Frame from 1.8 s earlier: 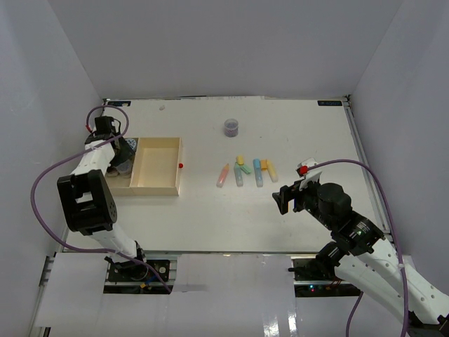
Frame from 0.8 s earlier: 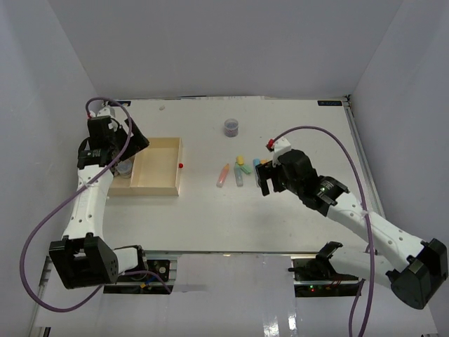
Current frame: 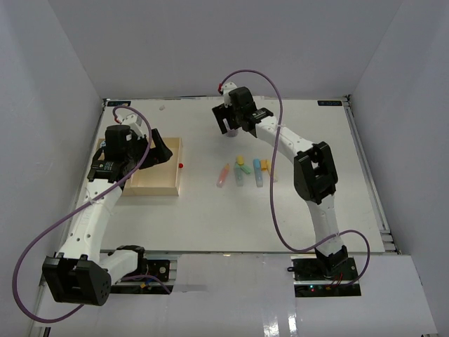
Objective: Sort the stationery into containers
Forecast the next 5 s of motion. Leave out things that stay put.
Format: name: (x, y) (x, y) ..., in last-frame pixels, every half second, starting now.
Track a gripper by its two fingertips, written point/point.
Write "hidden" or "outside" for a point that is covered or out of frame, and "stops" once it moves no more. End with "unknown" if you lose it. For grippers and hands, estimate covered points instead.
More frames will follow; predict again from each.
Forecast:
clear round jar of clips: (231, 127) hidden hidden hidden hidden (208, 201) (208, 201) (208, 201) (208, 201) (185, 186) (137, 170)
robot's left gripper: (150, 158)/(171, 153) (152, 163)/(173, 157) (151, 166)/(172, 160) (150, 164)/(171, 159) (150, 170)/(171, 166) (157, 184)/(177, 178) (186, 192)/(207, 190) (196, 196)/(219, 198) (199, 197)/(218, 198) (193, 187)/(209, 186) (119, 171)/(134, 163)
robot's right gripper: (221, 125)/(239, 116) (223, 130)/(239, 121) (222, 129)/(234, 123) (220, 154)/(231, 144) (201, 196)/(209, 183) (203, 208)/(214, 189) (236, 178)/(255, 163) (272, 173)/(296, 165) stops

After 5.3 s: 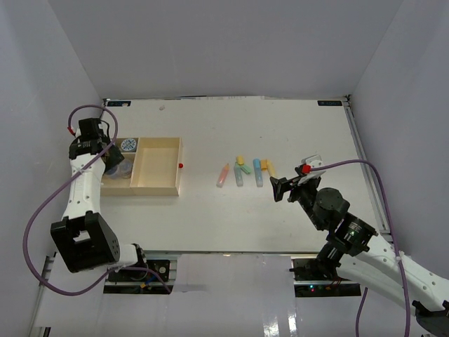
clear round jar of clips: (112, 170) (114, 175) (115, 180) hidden hidden hidden hidden hidden (115, 180) stops
blue highlighter: (257, 172) (257, 172) (257, 172) (257, 172) (257, 172) (257, 170) (257, 165) (252, 153) (249, 151) (239, 151) (214, 148)
robot's left gripper: (103, 172)/(117, 163) (102, 178)/(115, 168) (101, 182)/(119, 167) (122, 157)/(143, 146) (149, 165)/(168, 160) (155, 167)/(174, 163) (159, 168)/(177, 163) (199, 161)/(215, 156) (242, 154)/(257, 151) (250, 154)/(254, 153) (212, 142)/(216, 141)
robot's right gripper: (271, 177)/(294, 168) (271, 177)/(294, 168) (270, 177)/(293, 168) (266, 176)/(289, 168) (259, 180)/(279, 176) (255, 182)/(268, 179) (257, 178)/(262, 177) (251, 162)/(257, 161) (248, 164)/(253, 163) (247, 168)/(254, 166) (247, 171)/(265, 166)

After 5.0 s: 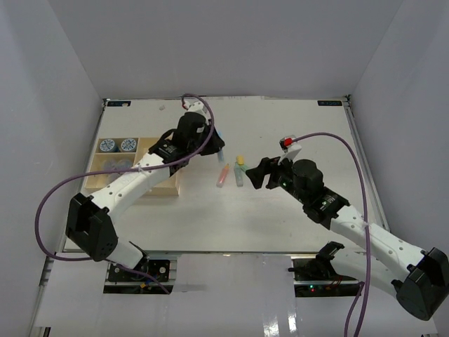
blue highlighter: (220, 147) (162, 151) (154, 165) (155, 166) (155, 167) (155, 167) (155, 167) hidden (155, 167) stops
yellow highlighter: hidden (272, 171) (272, 171) hidden hidden hidden (274, 157) (266, 153) (260, 152) stops
robot's left gripper: (218, 143)/(223, 143) (158, 147)/(163, 146) (151, 157)/(161, 155) (153, 151)/(174, 147) (160, 151)/(179, 146) (161, 150)/(180, 146) (168, 149)/(186, 144) (207, 154)/(223, 152) (247, 161)/(266, 160) (257, 155)/(268, 154) (264, 158)/(268, 157)
robot's right gripper: (247, 170)/(263, 165) (254, 187)/(273, 180) (263, 189)/(284, 185) (271, 182)/(290, 179) (269, 178)/(285, 175) (271, 179)/(281, 177) (276, 173)/(281, 172) (267, 165)/(272, 163) (260, 167)/(264, 164) stops

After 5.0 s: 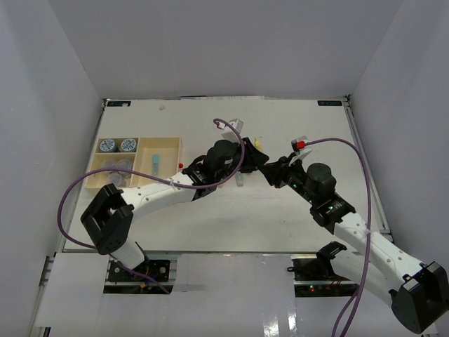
yellow highlighter: (260, 151) (245, 148) (195, 134) (195, 154) (196, 155) (196, 155) (196, 155) (198, 156) (216, 162) (222, 157) (225, 154)
yellow highlighter cap: hidden hidden (240, 160) (240, 160) (240, 160) (240, 160) (240, 160) (241, 152) hidden (230, 133) (229, 132)
robot's left gripper: (264, 158)/(268, 157) (255, 155)/(257, 155) (201, 140)/(204, 140) (199, 162)/(201, 163) (200, 163)/(202, 164) (200, 163)/(202, 164) (200, 163)/(202, 164) (202, 165)/(204, 166) (220, 172)/(222, 174) (228, 162)/(230, 164) (230, 163)/(232, 164)
robot's right gripper: (260, 166)/(265, 164) (255, 170)/(271, 164) (246, 161)/(265, 154) (235, 161)/(254, 156) (234, 159)/(246, 156) (235, 159)/(245, 157) (238, 158)/(244, 157) (237, 151)/(242, 150) (225, 118)/(230, 116) (226, 131)/(231, 129) (226, 128)/(231, 127)

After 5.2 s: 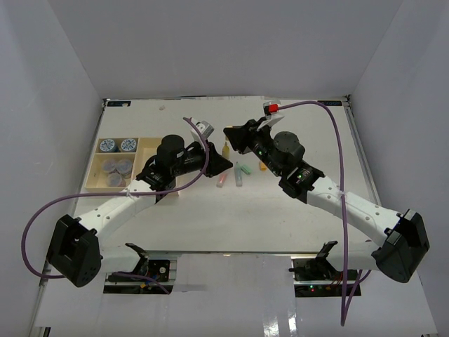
yellow highlighter cap: (229, 131) (226, 133) (226, 135) (226, 137) (226, 139) (227, 140) stops
robot's right gripper: (225, 128)/(230, 127) (223, 131)/(228, 129) (223, 131)/(228, 129) (221, 135)/(227, 133) (223, 138)/(228, 137) (223, 137)/(229, 136) (225, 138)/(231, 136) (226, 139)/(231, 138) (225, 141)/(231, 139) stops

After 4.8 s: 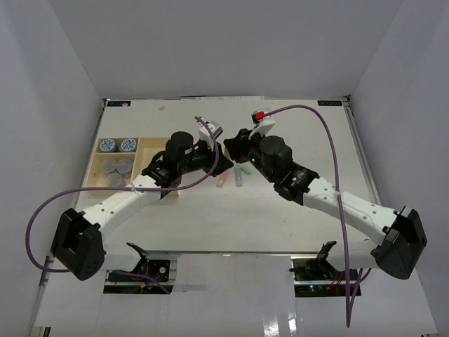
yellow highlighter: (227, 155) (220, 160) (221, 156) (215, 154) (182, 144) hidden (147, 167) stops
yellow highlighter cap: (228, 142) hidden hidden (217, 143) (183, 134) hidden hidden hidden hidden hidden hidden
robot's left gripper: (230, 159)/(233, 161) (225, 167)/(228, 168) (225, 160)/(227, 162) (225, 164)/(227, 165) (193, 155)/(196, 156) (158, 165)/(165, 164) (154, 162)/(172, 158) (159, 150)/(178, 148) (162, 148)/(180, 147) stops
robot's right gripper: (224, 144)/(230, 142) (218, 147)/(224, 145) (211, 141)/(227, 136) (219, 125)/(242, 118) (259, 133)/(283, 129) (263, 168)/(285, 162) (254, 183)/(275, 177) (237, 183)/(253, 178) (238, 187)/(249, 183) (236, 183)/(246, 181) (233, 182)/(243, 180)

